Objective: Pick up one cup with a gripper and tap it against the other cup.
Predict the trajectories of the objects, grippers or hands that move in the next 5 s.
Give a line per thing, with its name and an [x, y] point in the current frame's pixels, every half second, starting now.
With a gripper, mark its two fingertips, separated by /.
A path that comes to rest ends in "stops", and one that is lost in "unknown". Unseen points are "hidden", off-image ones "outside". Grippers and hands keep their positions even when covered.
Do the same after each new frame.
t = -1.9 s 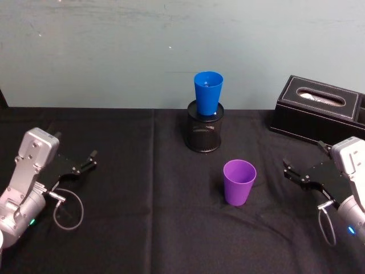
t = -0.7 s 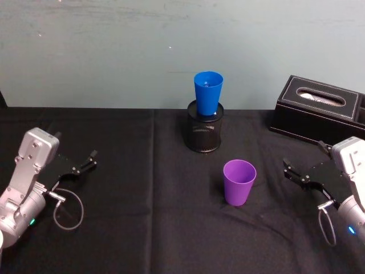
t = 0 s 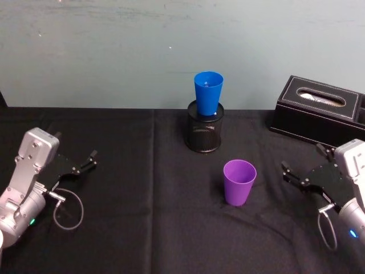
robot's right gripper: [285, 166]/[317, 149] [281, 176]/[313, 160] [266, 185]/[297, 169] [253, 191]/[282, 174] [241, 194]/[269, 175] [233, 194]/[259, 174] [228, 188]/[254, 168] [225, 185]/[251, 166] [222, 185]/[247, 166] [223, 184]/[245, 167] [225, 182]/[244, 168]

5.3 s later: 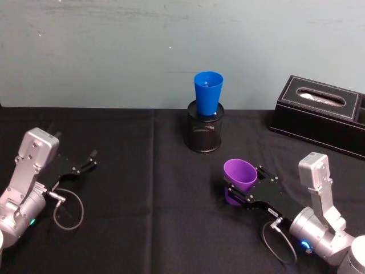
purple plastic cup: [240, 182] [239, 182] [239, 181] [239, 173] [238, 155] [237, 147] [237, 141] [235, 128] [232, 114] [232, 109] [232, 106]
robot's right gripper: [225, 182]/[244, 168] [225, 182]/[244, 168] [224, 183]/[243, 169] [224, 179]/[243, 164] [223, 157]/[243, 141] [221, 147]/[241, 132] [222, 142]/[242, 128] [221, 125]/[241, 111] [218, 113]/[237, 99] [217, 105]/[236, 92] [217, 105]/[236, 92]

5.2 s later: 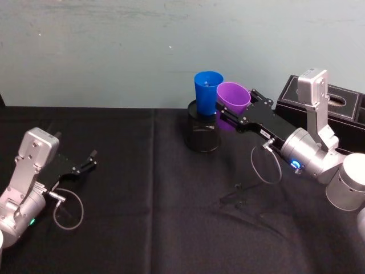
purple plastic cup: [232, 105] [232, 102] [232, 98] [230, 96] [228, 94] [227, 91] [226, 91] [227, 92] [232, 99] [239, 103] [242, 106]
robot's right gripper: [218, 105]/[237, 92] [218, 102]/[237, 90] [217, 97]/[236, 86] [215, 94]/[234, 84] [213, 92]/[233, 82] [213, 89]/[232, 79] [211, 89]/[230, 78] [212, 91]/[231, 80] [217, 97]/[237, 86] [225, 102]/[245, 90] [227, 104]/[247, 93]

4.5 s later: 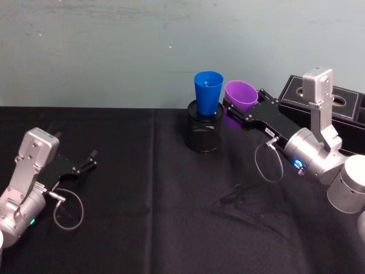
purple plastic cup: [240, 103] [242, 106] [241, 105] [241, 105] [239, 109] [237, 112] [237, 123] [238, 140] [239, 156] [239, 162] [240, 168]
robot's right gripper: [225, 102]/[245, 91] [227, 104]/[247, 93] [226, 104]/[246, 93] [226, 104]/[246, 92] [226, 104]/[246, 92] [222, 110]/[242, 98] [222, 122]/[241, 110] [223, 139]/[242, 127] [225, 156]/[243, 143] [224, 163]/[242, 149] [225, 169]/[243, 155]

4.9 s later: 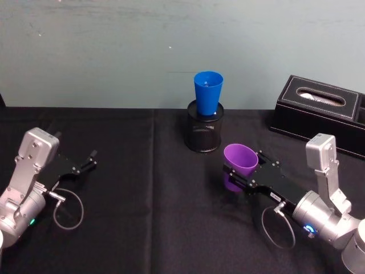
purple plastic cup: [240, 167] [240, 172] [238, 176] [236, 178] stops
robot's right gripper: [225, 167]/[244, 153] [226, 172]/[243, 159] [224, 176]/[242, 162] [222, 179]/[240, 165] [221, 179]/[239, 166] [222, 180]/[239, 166] [222, 179]/[239, 166] [222, 179]/[239, 166] [222, 179]/[239, 166] [220, 182]/[241, 164] [219, 183]/[243, 164]

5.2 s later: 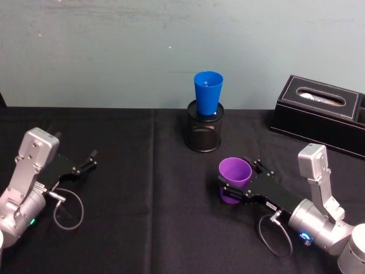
robot's right gripper: [219, 182]/[243, 162] [220, 177]/[245, 156] [220, 166]/[246, 145] [221, 161]/[247, 141] [243, 149]/[273, 134] [261, 150]/[292, 140] [263, 159]/[293, 149] stops

